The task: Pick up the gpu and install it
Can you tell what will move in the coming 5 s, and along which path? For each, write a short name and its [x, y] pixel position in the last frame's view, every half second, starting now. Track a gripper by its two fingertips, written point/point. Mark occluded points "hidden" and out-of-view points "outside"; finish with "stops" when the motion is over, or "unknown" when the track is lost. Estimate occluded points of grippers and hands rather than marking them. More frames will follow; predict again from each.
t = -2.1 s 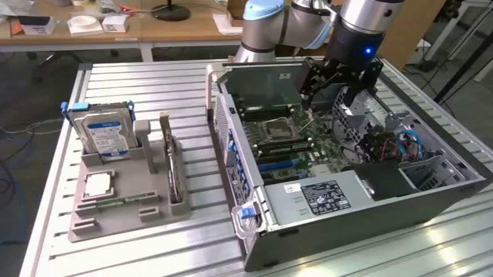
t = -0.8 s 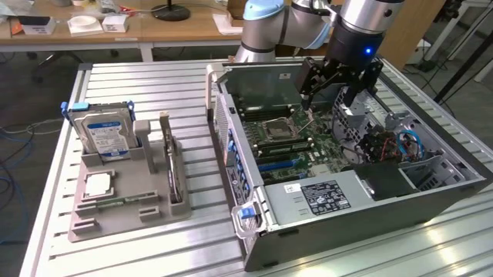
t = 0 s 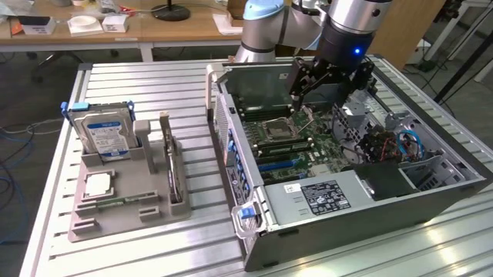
gripper: [336, 105]/[297, 108] [336, 105]/[297, 109] [336, 105]/[297, 109] [336, 105]/[297, 109] [332, 107]/[300, 110] [327, 109]/[304, 111] [322, 111]/[308, 112] [318, 111]/[312, 112] [313, 111]/[312, 111] [307, 109]/[306, 109] [296, 109]/[296, 109]

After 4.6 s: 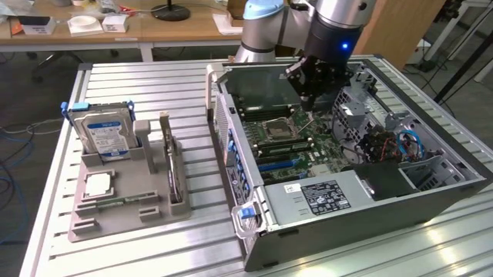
gripper: [305, 109]/[305, 109] [294, 110]/[294, 110] [286, 110]/[286, 110] [277, 111]/[276, 111] [267, 112]/[267, 112] [258, 112]/[257, 112] [247, 113]/[247, 113] [237, 113]/[237, 113] [226, 114]/[226, 114] [214, 115]/[214, 115] [202, 116]/[202, 117]

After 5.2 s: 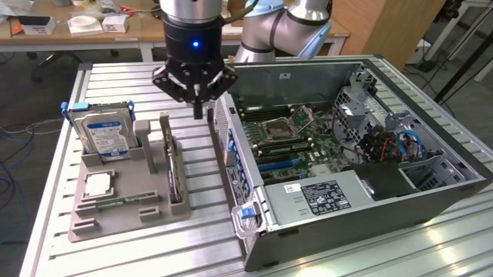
gripper: [198, 117]/[197, 117] [187, 118]/[186, 118] [174, 120]/[174, 120] [173, 120]/[173, 120] [173, 120]/[173, 120] [173, 120]/[173, 120] [173, 120]/[173, 120] [178, 119]/[168, 120] [181, 122]/[166, 123] [178, 128]/[162, 129] [177, 133]/[162, 134]

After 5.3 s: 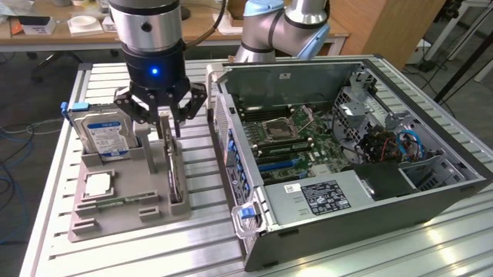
gripper: [178, 136]/[163, 137] [178, 140]/[163, 142] [178, 145]/[163, 147] [179, 151]/[164, 152] [179, 155]/[164, 157] [180, 158]/[163, 161] [181, 162]/[162, 165] [180, 166]/[162, 168] stops

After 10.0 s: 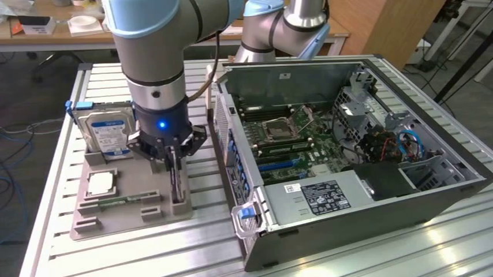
graphics card: [173, 158] [173, 156] [172, 152] [171, 147] [170, 142] [169, 137] [168, 131] [168, 126] [167, 120] [166, 114] [165, 109]
gripper: [179, 167]/[170, 168] [178, 163]/[169, 164] [178, 158]/[169, 159] [177, 153]/[168, 154] [176, 147]/[166, 148] [175, 140]/[165, 141] [174, 133]/[164, 134] [173, 126]/[163, 127] [172, 118]/[161, 119] [171, 112]/[160, 113] [170, 105]/[159, 106]

